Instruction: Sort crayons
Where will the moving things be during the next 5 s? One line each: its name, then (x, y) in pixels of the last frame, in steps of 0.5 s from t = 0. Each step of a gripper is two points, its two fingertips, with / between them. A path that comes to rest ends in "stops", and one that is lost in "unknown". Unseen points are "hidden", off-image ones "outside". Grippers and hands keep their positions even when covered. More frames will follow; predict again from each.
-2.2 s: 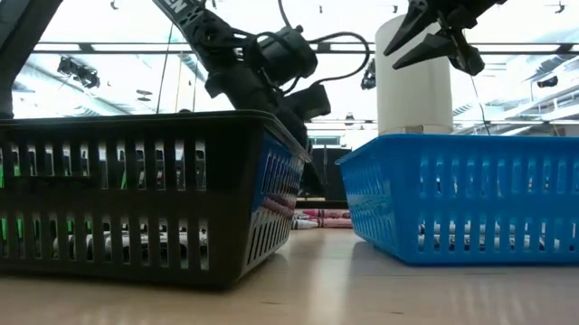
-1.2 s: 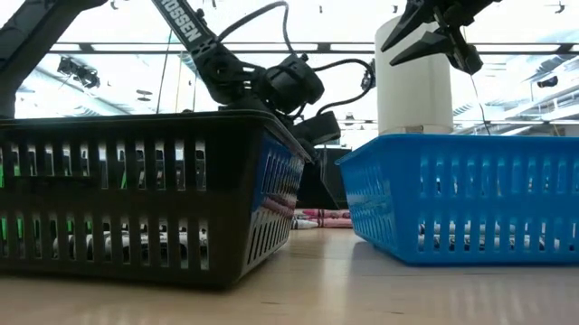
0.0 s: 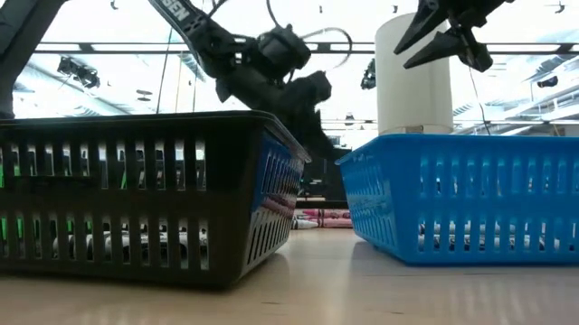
pink crayon: (355, 157) (355, 97) (327, 42) hidden hidden hidden hidden (368, 14) (546, 23) hidden hidden
robot's left gripper: (344, 160)/(344, 159) (337, 98)/(337, 98) (316, 30)/(317, 29) outside outside outside (336, 1)/outside (316, 67)/(320, 57) (282, 112)/(286, 102) (275, 140)/(280, 129) (277, 135)/(282, 123)
robot's right gripper: (395, 56)/(403, 68) (385, 47)/(400, 65) outside/(367, 6) outside outside outside outside (346, 9)/(347, 10) (486, 60)/(487, 62) outside outside

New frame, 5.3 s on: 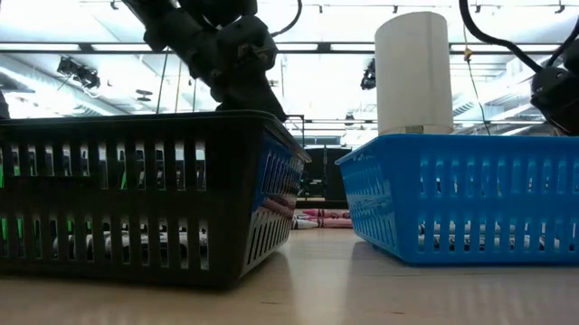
white crayon: (282, 218) (282, 218) (282, 218) (282, 218) (282, 218) (282, 218) (282, 218) (282, 218) (282, 218) hidden (320, 95)
robot's left gripper: (280, 132)/(285, 120) (281, 131)/(286, 119) (274, 136)/(274, 124) (280, 172)/(279, 165) (277, 200)/(275, 198) (302, 198)/(302, 197) (301, 220)/(301, 221) (295, 224)/(295, 225) (293, 226)/(293, 226) (288, 191)/(288, 191) (292, 89)/(292, 88)
robot's right gripper: outside outside (475, 94)/(484, 109) (401, 126)/(406, 137) (388, 159)/(395, 169) (386, 127)/(393, 139) (386, 123)/(394, 135) (385, 123)/(392, 135) (369, 100)/(377, 114) (379, 93)/(388, 106) (399, 92)/(409, 103)

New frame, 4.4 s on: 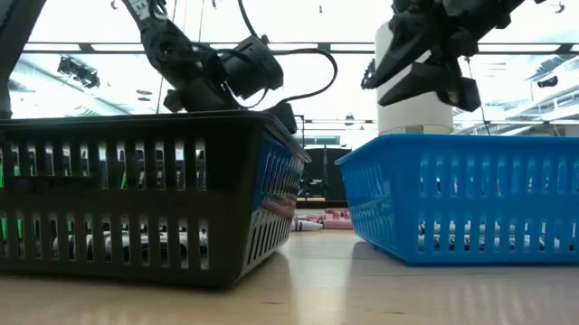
white crayon: hidden (304, 98) (385, 83) (459, 152) (484, 230) stops
robot's left gripper: (288, 214)/(288, 214) (292, 99)/(292, 98) (321, 85)/(321, 83) (430, 119)/(433, 113) (405, 124)/(420, 90) (367, 139)/(372, 129) (346, 151)/(351, 145) (335, 158)/(339, 154) (337, 172)/(340, 168) (346, 157)/(350, 153) (330, 155)/(332, 151)
robot's right gripper: (371, 91)/(380, 105) (398, 95)/(407, 106) (404, 92)/(413, 103) (412, 94)/(421, 106) (414, 90)/(423, 102) (424, 80)/(433, 93) (429, 85)/(436, 97) (407, 82)/(414, 93) (396, 92)/(404, 104) (388, 94)/(397, 105) (381, 106)/(390, 116)

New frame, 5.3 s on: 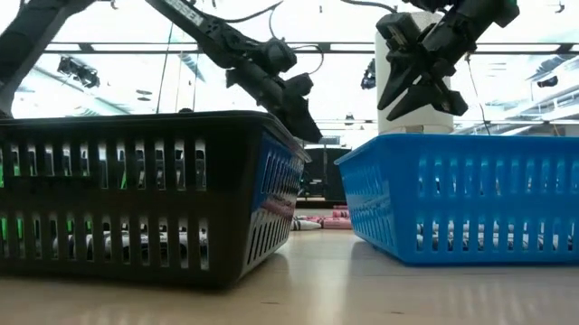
robot's left gripper: (317, 140)/(320, 137) (291, 138)/(294, 134) (275, 134)/(278, 129) (266, 130)/(268, 125) (258, 129)/(262, 124) (262, 128)/(266, 122) (256, 119)/(260, 113) (253, 121)/(257, 117) stops
robot's right gripper: (379, 111)/(387, 120) (363, 122)/(370, 130) (332, 148)/(340, 152) (326, 165)/(334, 168) (325, 184)/(331, 186) (314, 186)/(319, 187) (332, 191)/(334, 190) (338, 205)/(339, 202) (342, 210)/(337, 202) (341, 211)/(338, 204) (334, 205)/(329, 198)

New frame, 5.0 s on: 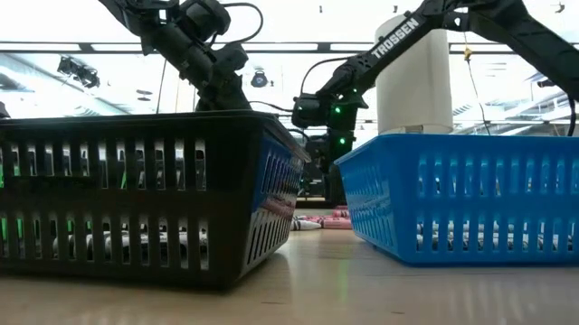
robot's right gripper: (334, 205)/(329, 198) (322, 200)/(322, 195) (333, 200)/(336, 196) (341, 209)/(344, 204) (340, 205)/(340, 198) (340, 208)/(342, 203) (335, 211)/(335, 206) (334, 197)/(334, 192) (336, 199)/(338, 195) (349, 204)/(351, 200) (351, 204)/(352, 199)

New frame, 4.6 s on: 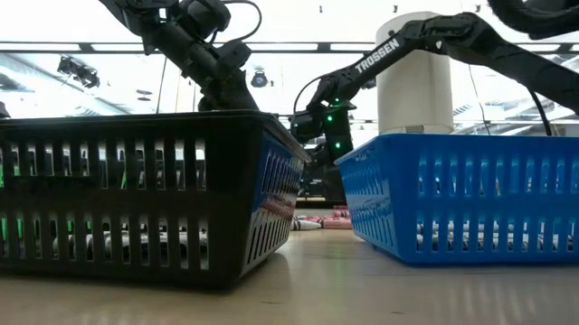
robot's right gripper: (349, 204)/(351, 200) (350, 204)/(351, 199) (345, 205)/(347, 201) (342, 211)/(344, 208) (331, 198)/(332, 195) (343, 201)/(347, 197) (333, 201)/(337, 197) (341, 207)/(344, 202) (335, 209)/(337, 206) (331, 199)/(331, 195) (321, 194)/(329, 192)

